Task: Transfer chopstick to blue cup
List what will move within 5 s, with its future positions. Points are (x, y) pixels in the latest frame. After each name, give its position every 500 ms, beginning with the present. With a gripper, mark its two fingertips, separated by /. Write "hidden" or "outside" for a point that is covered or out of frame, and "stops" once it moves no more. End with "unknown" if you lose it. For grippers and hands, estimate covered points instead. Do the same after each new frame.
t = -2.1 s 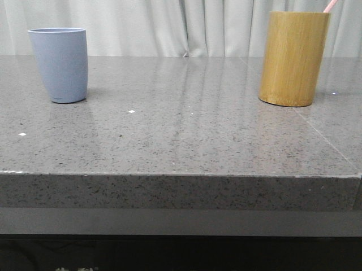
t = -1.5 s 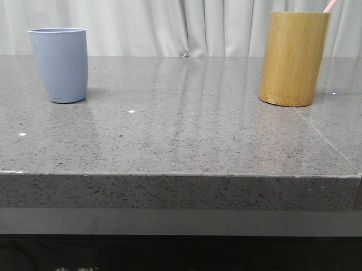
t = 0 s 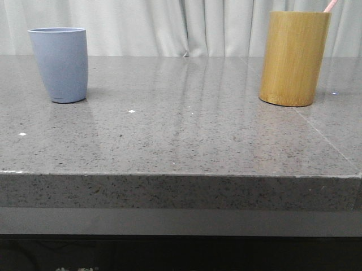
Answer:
blue cup: (61, 64) (61, 64) (61, 64) (61, 64) (67, 61) (97, 42) (169, 52) (185, 63) stops
black gripper: outside outside outside outside (33, 47)/(56, 45) (64, 24)/(81, 24) (139, 35)/(153, 35) (155, 44)/(172, 45) (156, 46)/(180, 46) outside outside

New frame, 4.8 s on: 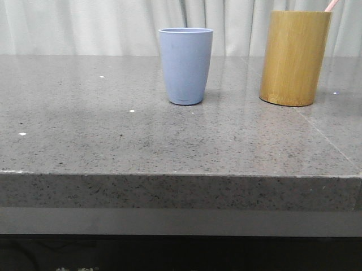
pink chopstick: (313, 34) (313, 34) (313, 34) hidden hidden (194, 17) (202, 30) (205, 32) stops

